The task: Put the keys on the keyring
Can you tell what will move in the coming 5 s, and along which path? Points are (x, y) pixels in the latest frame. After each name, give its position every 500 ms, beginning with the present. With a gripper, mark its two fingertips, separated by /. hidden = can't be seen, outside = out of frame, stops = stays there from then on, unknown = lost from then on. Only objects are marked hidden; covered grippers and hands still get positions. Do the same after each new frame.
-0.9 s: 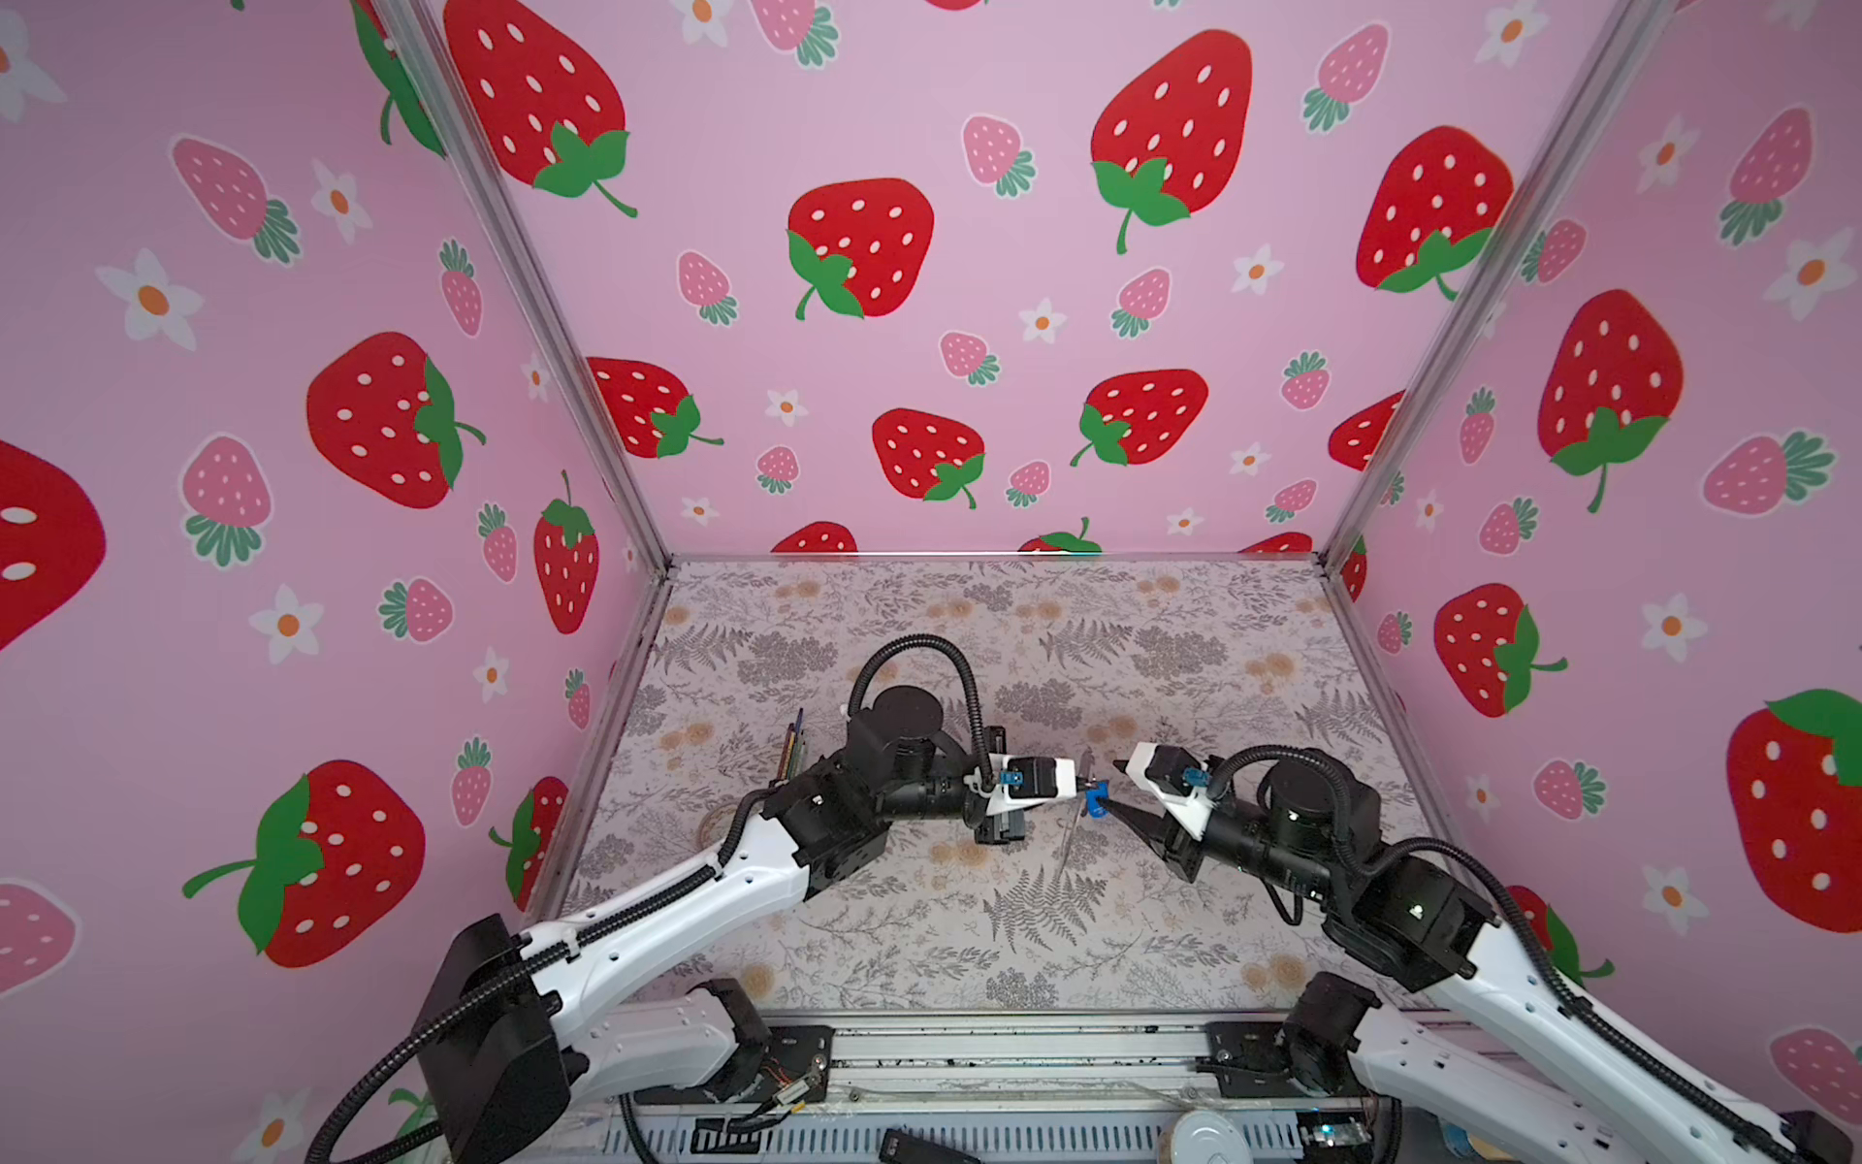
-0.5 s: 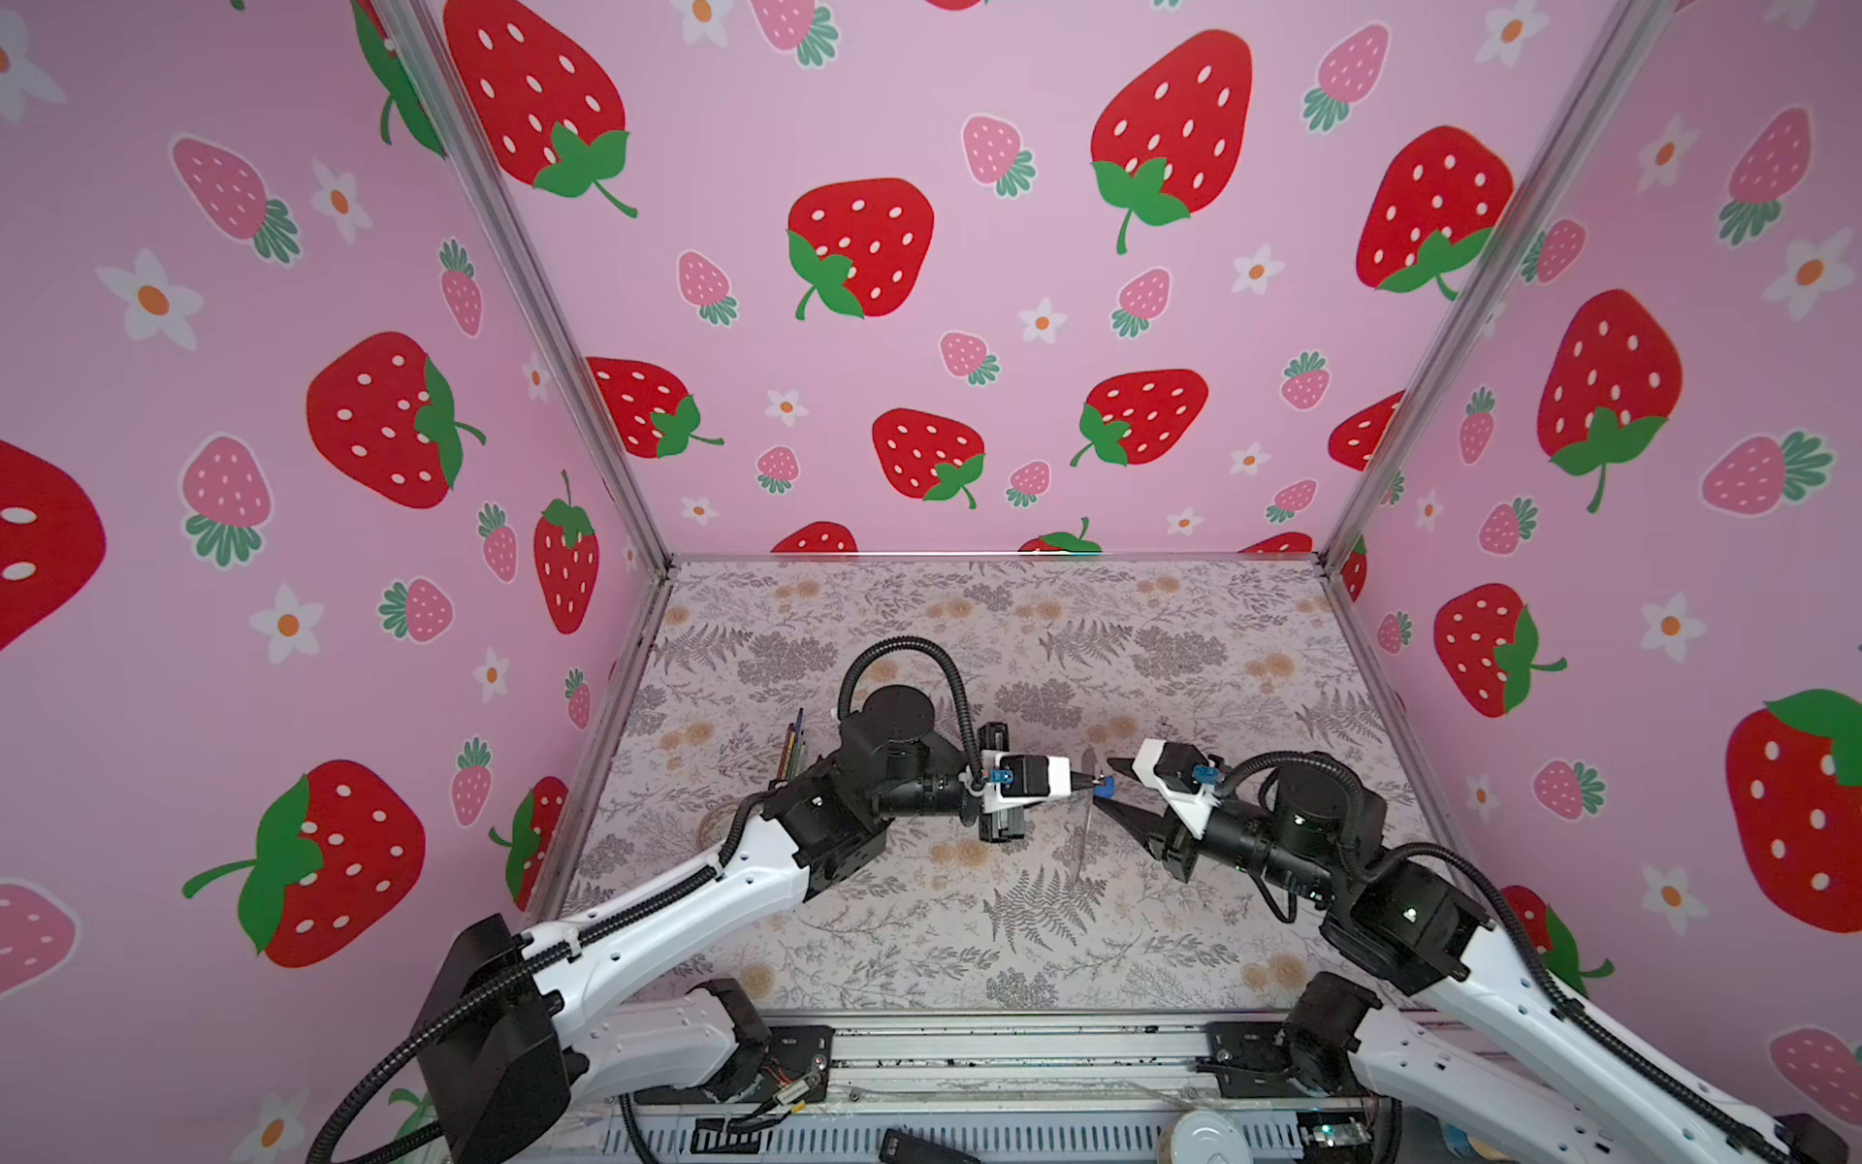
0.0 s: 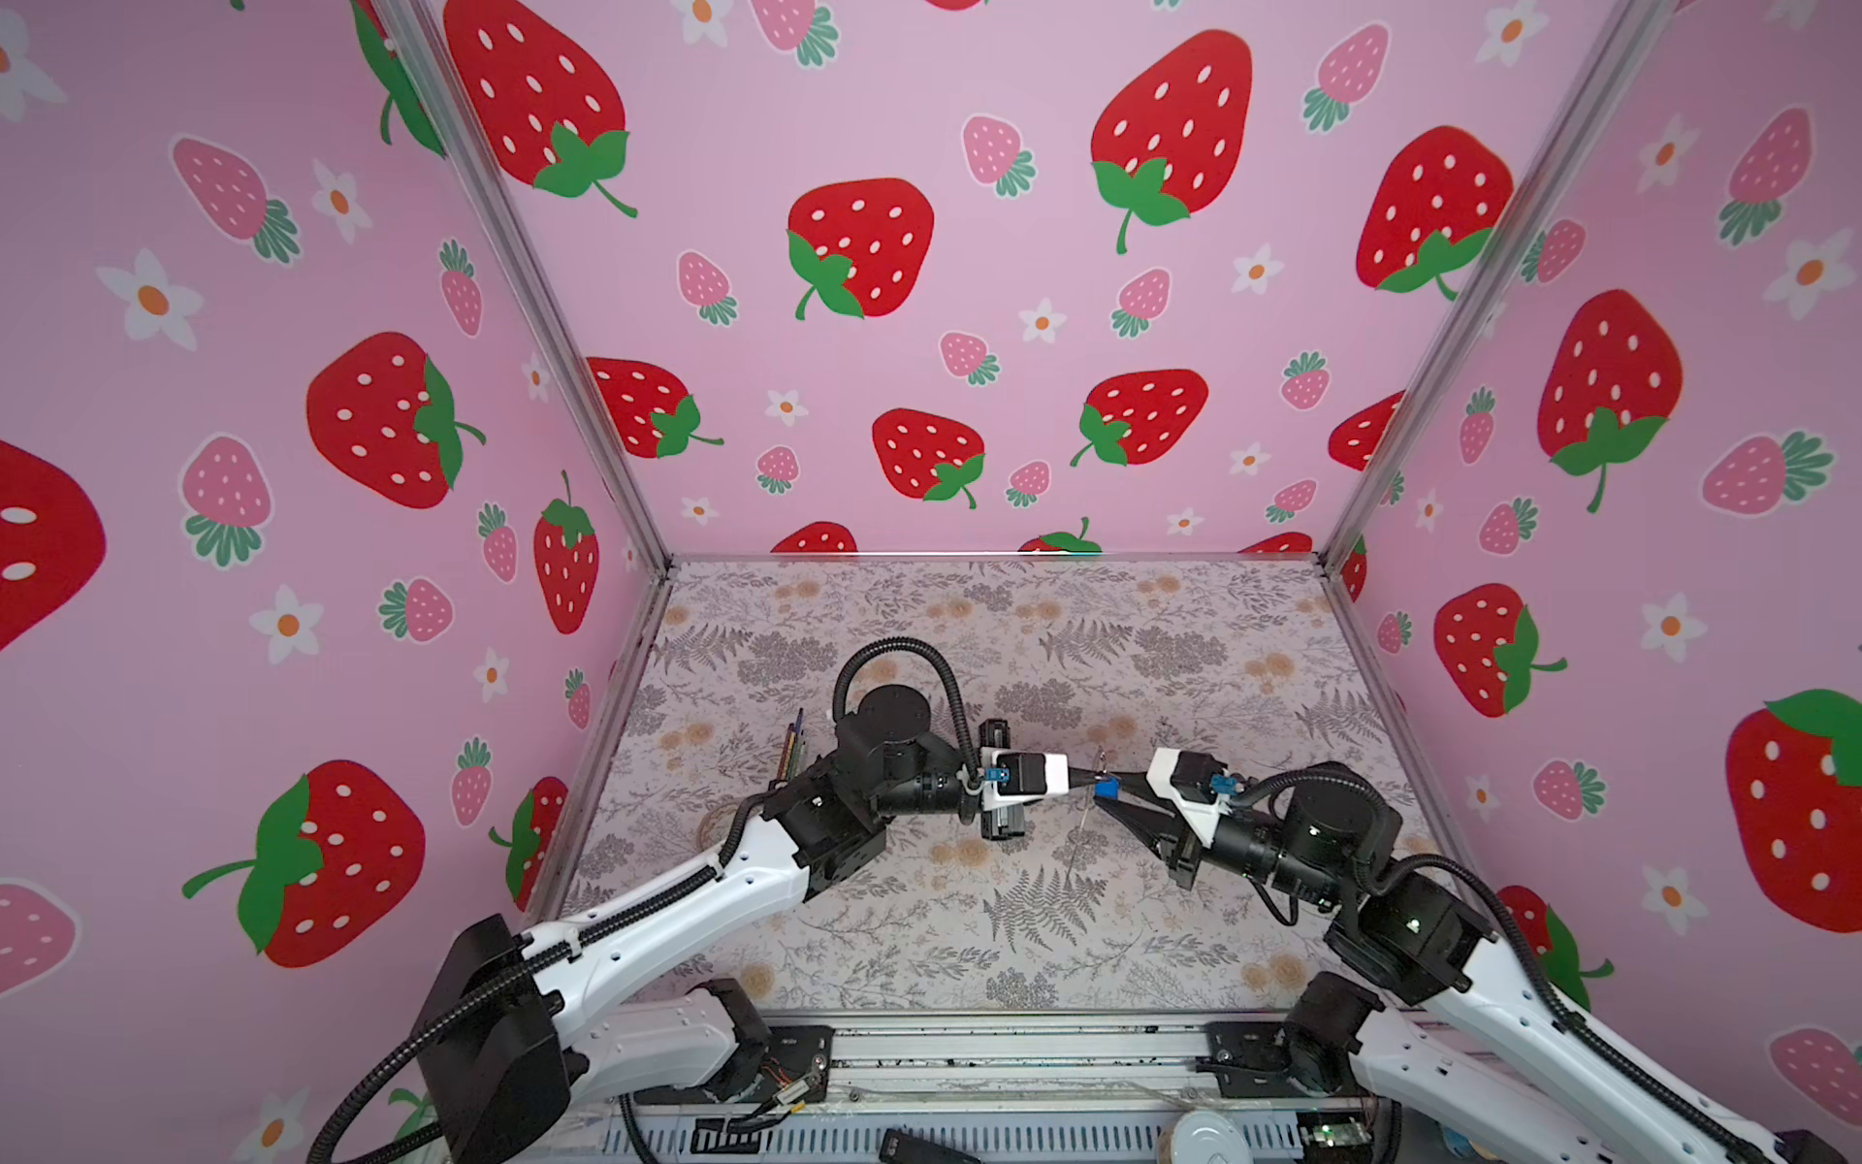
large metal keyring: (1088, 826) (1091, 829) (1088, 812) (1086, 798) (1088, 800) (1047, 780) (966, 772) (1039, 774) stops
robot's left gripper: (1094, 780)/(1094, 780) (1093, 778)/(1093, 779) (1098, 748)/(1098, 749) (1097, 730)/(1098, 731) (1090, 742)/(1090, 742) (933, 659)/(967, 699) (888, 690)/(929, 723) (895, 696)/(934, 729) (885, 702)/(924, 732) (779, 710)/(827, 719) (764, 725)/(810, 729)
robot's right gripper: (1097, 796)/(1105, 776) (1102, 785)/(1104, 783) (1100, 764)/(1101, 762) (1103, 754)/(1105, 752) (1124, 740)/(1126, 738) (1039, 752)/(1040, 750) (1016, 739)/(1017, 737) (1094, 768)/(1095, 766) (1116, 780)/(1127, 767) (1185, 740)/(1253, 722) (1210, 723)/(1281, 715)

